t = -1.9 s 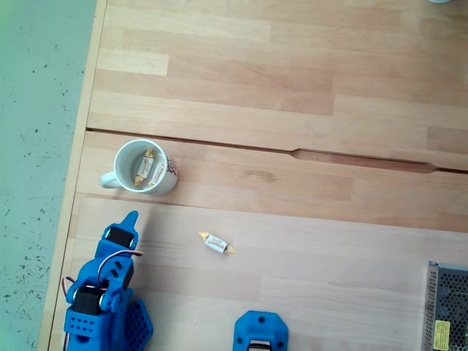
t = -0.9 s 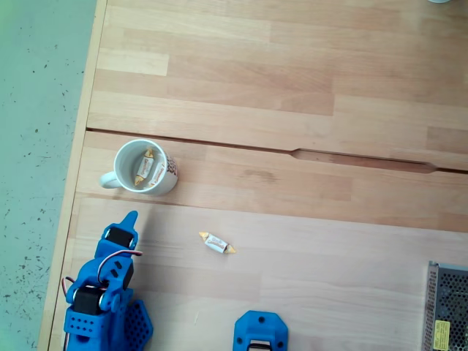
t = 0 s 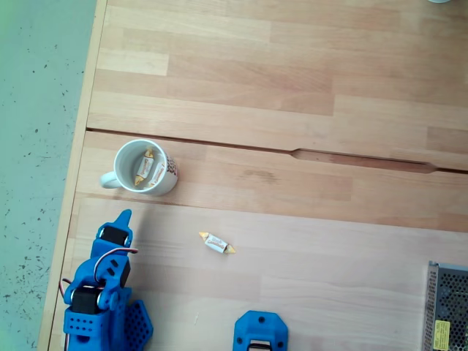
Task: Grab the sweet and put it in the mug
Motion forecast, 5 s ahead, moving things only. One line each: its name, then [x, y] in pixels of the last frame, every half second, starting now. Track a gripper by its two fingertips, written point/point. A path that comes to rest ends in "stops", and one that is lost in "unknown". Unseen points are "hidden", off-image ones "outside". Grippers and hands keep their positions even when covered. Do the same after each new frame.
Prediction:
blue robot gripper: [129, 211]/[129, 217] [113, 205]/[113, 211] [110, 211]/[111, 217] [165, 228]/[162, 235] [193, 257]/[188, 263] [206, 252]/[200, 258] [224, 236]/[217, 243] [234, 225]/[226, 233] [231, 220]/[223, 229] [228, 215]/[220, 225] [223, 217]/[215, 228]

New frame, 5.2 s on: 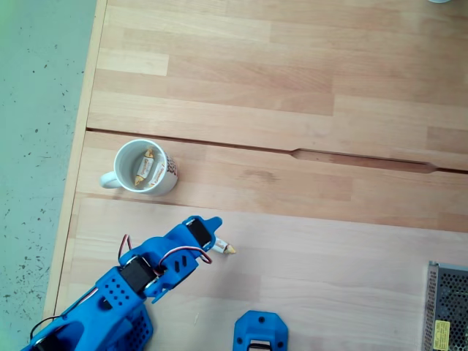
blue robot gripper: [220, 219]/[212, 230] [219, 221]/[211, 233] [228, 215]/[217, 230] [227, 218]/[217, 232] [227, 220]/[216, 235] [226, 223]/[213, 240] [234, 215]/[213, 241] [232, 210]/[213, 242] [223, 208]/[212, 243] [218, 210]/[210, 246] [216, 215]/[208, 249]

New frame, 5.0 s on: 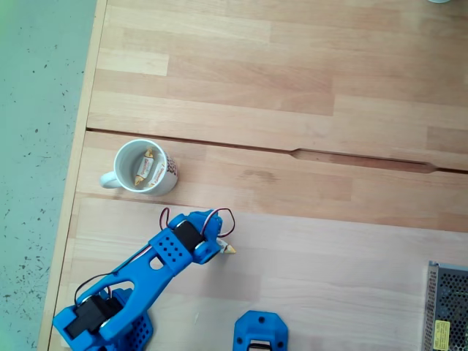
white and gold wrapped sweet: [217, 243] [217, 243] [217, 243] [217, 243] [217, 243] [217, 243] [217, 243] [217, 243] [216, 245] [217, 242] [213, 223]
blue robot gripper: [216, 215]/[208, 249] [215, 218]/[207, 251] [210, 220]/[203, 252] [215, 223]/[207, 252] [219, 225]/[211, 253] [219, 226]/[211, 254] [220, 226]/[212, 254] [221, 225]/[213, 254] [219, 234]/[213, 254] [219, 236]/[215, 247] [214, 217]/[210, 228]

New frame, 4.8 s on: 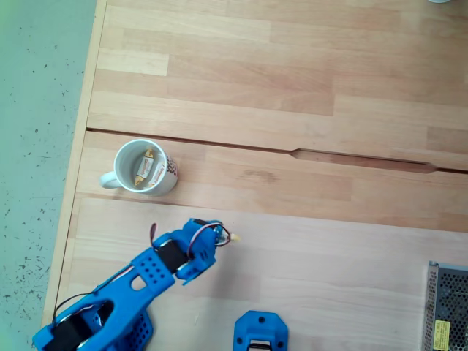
white and gold wrapped sweet: [220, 233] [203, 208] [174, 178] [141, 159] [129, 162] [153, 170] stops
blue robot gripper: [221, 227]/[217, 238] [205, 203]/[200, 214] [175, 172]/[172, 183] [140, 154]/[139, 164] [127, 156]/[128, 167] [131, 145]/[128, 167] [128, 150]/[126, 174] [122, 195]/[122, 201] [127, 215]/[127, 220] stops

